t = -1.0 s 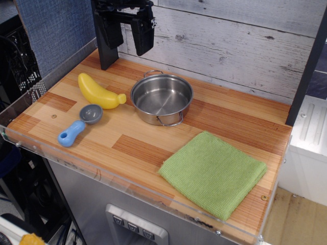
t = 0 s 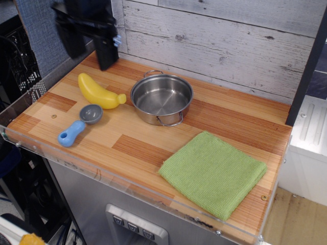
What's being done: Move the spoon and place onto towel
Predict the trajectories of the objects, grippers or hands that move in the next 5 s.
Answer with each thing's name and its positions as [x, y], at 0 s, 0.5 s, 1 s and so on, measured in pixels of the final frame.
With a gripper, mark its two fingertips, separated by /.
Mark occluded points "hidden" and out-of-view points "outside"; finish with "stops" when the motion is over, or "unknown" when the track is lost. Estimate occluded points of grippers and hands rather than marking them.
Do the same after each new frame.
spoon with blue handle and gray bowl: [80, 125] [80, 125] [80, 125] [80, 125] [80, 125] [81, 123] [82, 108] [101, 95] [160, 102] [198, 137] [202, 148]
black robot gripper: [76, 56]/[107, 67] [57, 78]/[87, 90] [51, 106]/[81, 118] [62, 123]/[91, 135] [65, 130]/[94, 142] [66, 132]/[86, 142] [66, 117]/[85, 126] [85, 107]/[104, 116] [145, 118]/[164, 127] [181, 151]/[201, 162] [184, 155]/[210, 169]

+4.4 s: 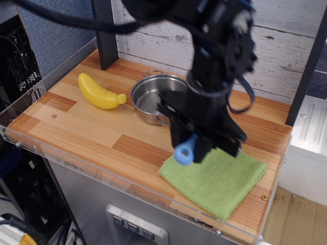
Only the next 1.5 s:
spoon with blue handle and gray bowl: [197, 135] [201, 146] [205, 156] [206, 160]
black robot gripper: [180, 151]/[199, 161] [184, 154]/[208, 167] [187, 158]/[218, 174] [181, 132]/[217, 147]

